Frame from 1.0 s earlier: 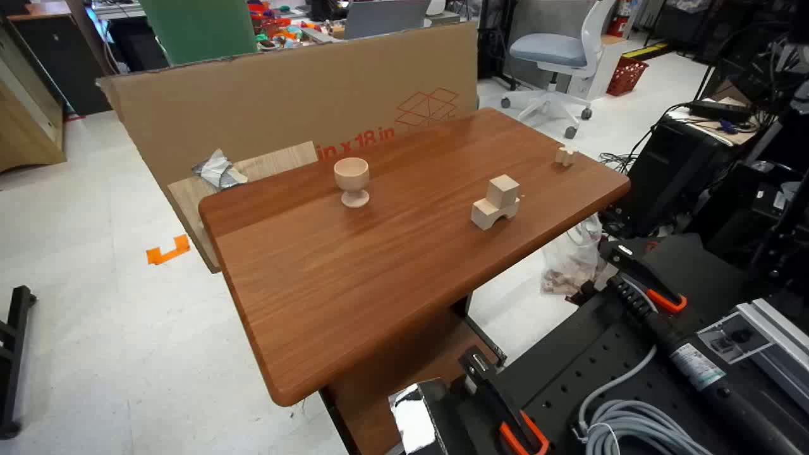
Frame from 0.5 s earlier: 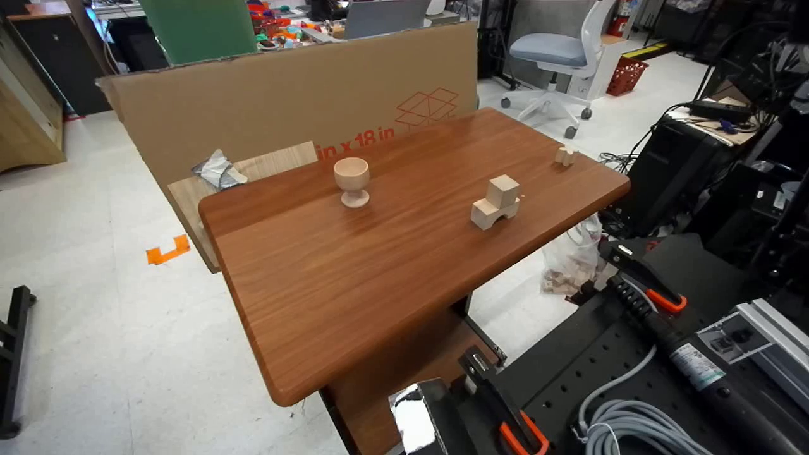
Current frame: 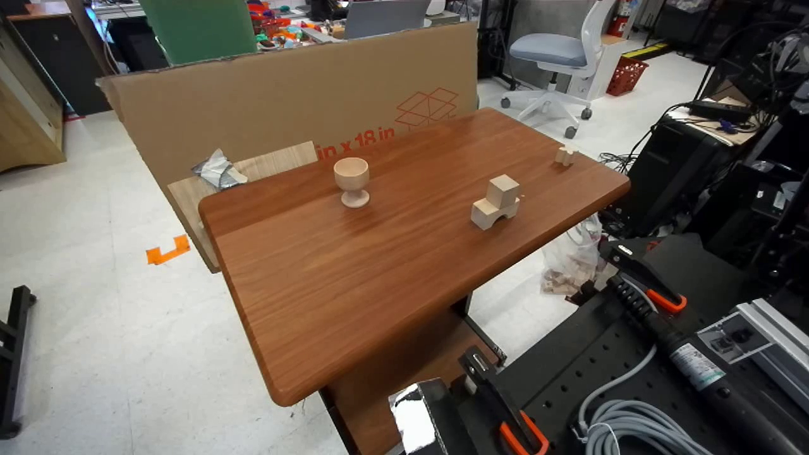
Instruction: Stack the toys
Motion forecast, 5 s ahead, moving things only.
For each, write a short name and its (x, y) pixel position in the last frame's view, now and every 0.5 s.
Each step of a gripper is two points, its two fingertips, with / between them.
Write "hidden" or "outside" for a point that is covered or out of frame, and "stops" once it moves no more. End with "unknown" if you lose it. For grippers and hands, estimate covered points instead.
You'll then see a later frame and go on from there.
small wooden block: (565, 157) (565, 157) (565, 157) (565, 157) (565, 157) (565, 157) (565, 157) (566, 157) (567, 157) (559, 144) (535, 105)
black two-finger gripper: outside outside (547, 11)/(622, 20) (571, 29)/(637, 34) (598, 56)/(646, 57) (594, 89)/(639, 85) (591, 123)/(631, 113) (580, 143)/(613, 132) (566, 158)/(591, 149) (548, 154)/(568, 146) (522, 112)/(543, 101)

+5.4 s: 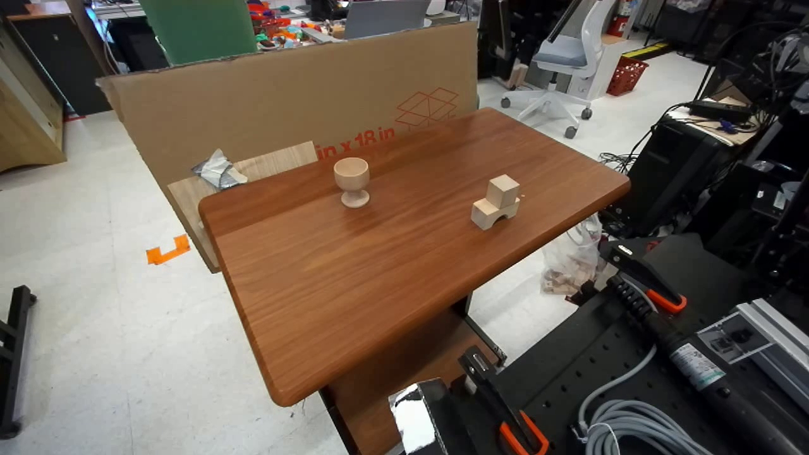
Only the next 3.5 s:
small wooden block: (516, 75) (538, 94) (554, 130) (558, 150) (551, 167) (540, 174) (521, 172) (510, 172)
black two-finger gripper: (502, 78)/(523, 66) (523, 99)/(546, 86) (538, 137)/(562, 124) (541, 157)/(565, 144) (534, 173)/(557, 160) (525, 181)/(545, 167) (507, 177)/(526, 164) (498, 177)/(516, 164)

